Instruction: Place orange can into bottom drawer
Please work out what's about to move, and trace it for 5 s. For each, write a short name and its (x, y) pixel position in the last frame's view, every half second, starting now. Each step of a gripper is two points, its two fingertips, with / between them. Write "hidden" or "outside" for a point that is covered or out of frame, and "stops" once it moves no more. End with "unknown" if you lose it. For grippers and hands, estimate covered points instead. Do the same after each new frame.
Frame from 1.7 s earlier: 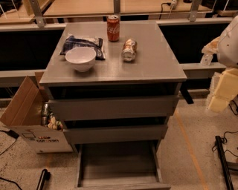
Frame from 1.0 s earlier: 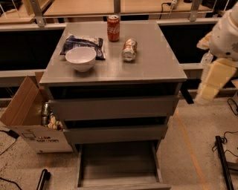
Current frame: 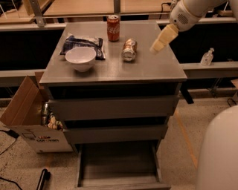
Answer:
orange can: (129, 50) (129, 50) (129, 50) (129, 50) (129, 50) (129, 50) (128, 50) (127, 50) (127, 50) (130, 50) (137, 49)
robot gripper: (152, 52)/(158, 45) (148, 43)/(159, 37) (144, 35)/(159, 30) (136, 30)/(158, 26) (129, 36)/(157, 32) (124, 43)/(162, 40) (120, 45)/(161, 47) (118, 46)/(158, 51) (118, 46)/(156, 51) (120, 46)/(153, 51) (127, 48)/(148, 51)

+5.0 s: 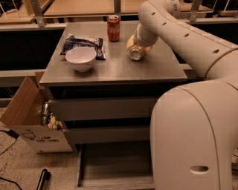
orange can: (137, 49) (137, 49) (138, 48) (137, 47) (137, 37) (138, 31) (137, 30) (133, 35) (127, 47) (125, 51) (119, 61)
robot gripper: (127, 48)/(148, 51) (128, 49)/(148, 51) (129, 49)/(148, 50) (128, 49)/(146, 49) (128, 40)/(145, 39) (129, 34)/(143, 31) (128, 34)/(141, 29) (126, 39)/(137, 33) (120, 51)/(129, 43) (119, 55)/(127, 47) (114, 66)/(121, 56)

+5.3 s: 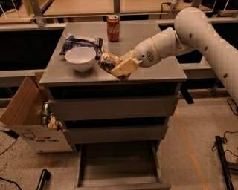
orange can: (115, 67) (112, 80) (115, 95) (115, 99) (121, 115) (127, 129) (130, 134) (137, 143) (139, 150) (138, 156) (136, 162)
robot gripper: (112, 73)/(117, 62) (111, 87)/(114, 72) (116, 104)/(115, 86) (117, 108)/(115, 91) (122, 124)/(120, 107) (128, 137)/(126, 122) (131, 142)/(129, 127) (138, 151)/(136, 136) (140, 158)/(138, 143) (138, 163)/(137, 150) (136, 168)/(136, 156)

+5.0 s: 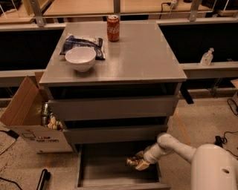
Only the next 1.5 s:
orange can: (136, 162) (136, 166) (135, 169) (135, 171)
robot gripper: (136, 168)/(136, 156) (136, 172)/(136, 159) (135, 175)/(135, 162) (135, 178)/(135, 163)

